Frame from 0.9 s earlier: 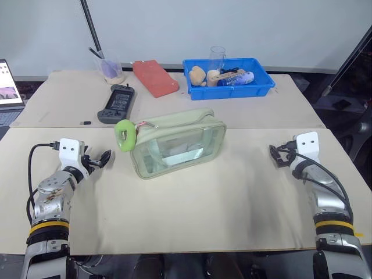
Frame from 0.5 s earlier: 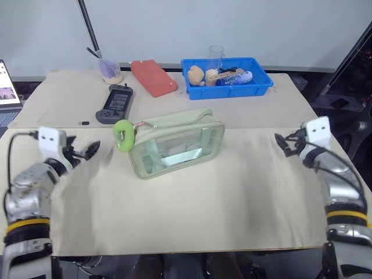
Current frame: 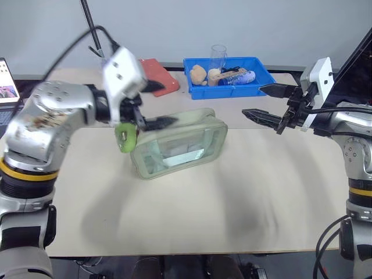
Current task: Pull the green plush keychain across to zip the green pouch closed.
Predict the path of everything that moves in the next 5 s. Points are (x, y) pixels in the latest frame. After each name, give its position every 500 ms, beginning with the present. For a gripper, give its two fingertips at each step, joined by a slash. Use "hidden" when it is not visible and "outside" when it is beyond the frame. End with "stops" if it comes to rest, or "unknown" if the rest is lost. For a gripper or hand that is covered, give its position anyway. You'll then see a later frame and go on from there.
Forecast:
green zip pouch with clear window: (178, 144) (181, 143) (184, 143) (188, 143) (189, 143) (189, 141) (188, 140) stops
green plush ring keychain: (126, 135) hidden (133, 131) (140, 121) (143, 115) hidden (144, 116) (143, 115) (141, 115) stops
left gripper: (178, 119)/(165, 87) (181, 146)/(173, 124) (180, 137)/(178, 131) (180, 138)/(178, 132) (178, 140)/(177, 135) (181, 149)/(185, 116) (182, 152)/(183, 115) (144, 123)/(128, 98) (137, 121)/(118, 107) (140, 121)/(128, 112) (140, 117)/(136, 113)
right gripper: (242, 110)/(259, 88) (220, 130)/(234, 102) (226, 133)/(240, 103) (233, 142)/(246, 112) (235, 148)/(247, 120) (234, 150)/(243, 126) (227, 143)/(234, 134) stops

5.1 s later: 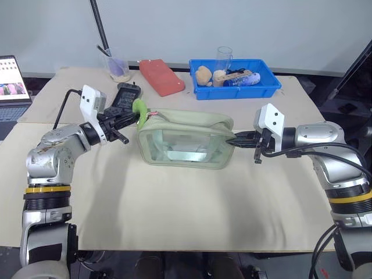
green plush ring keychain: (139, 113) (175, 112) (175, 113) (175, 114) (176, 114) (177, 114) (177, 114) (211, 105) (245, 123) (235, 156) (240, 150)
left gripper: (140, 116)/(138, 113) (173, 111)/(170, 104) (164, 122)/(146, 97) (148, 136)/(132, 119) (146, 138)/(142, 134) (147, 138)/(142, 133) (148, 137)/(143, 133) (149, 136)/(144, 131) (147, 134)/(142, 129) (137, 129)/(129, 121) (111, 120)/(97, 105)
right gripper: (226, 141)/(232, 135) (225, 141)/(231, 135) (225, 141)/(231, 135) (228, 141)/(233, 132) (232, 141)/(236, 126) (178, 135)/(183, 104) (173, 125)/(176, 117) (209, 106)/(213, 101) (243, 120)/(246, 116) (237, 144)/(241, 135) (255, 117)/(262, 98)

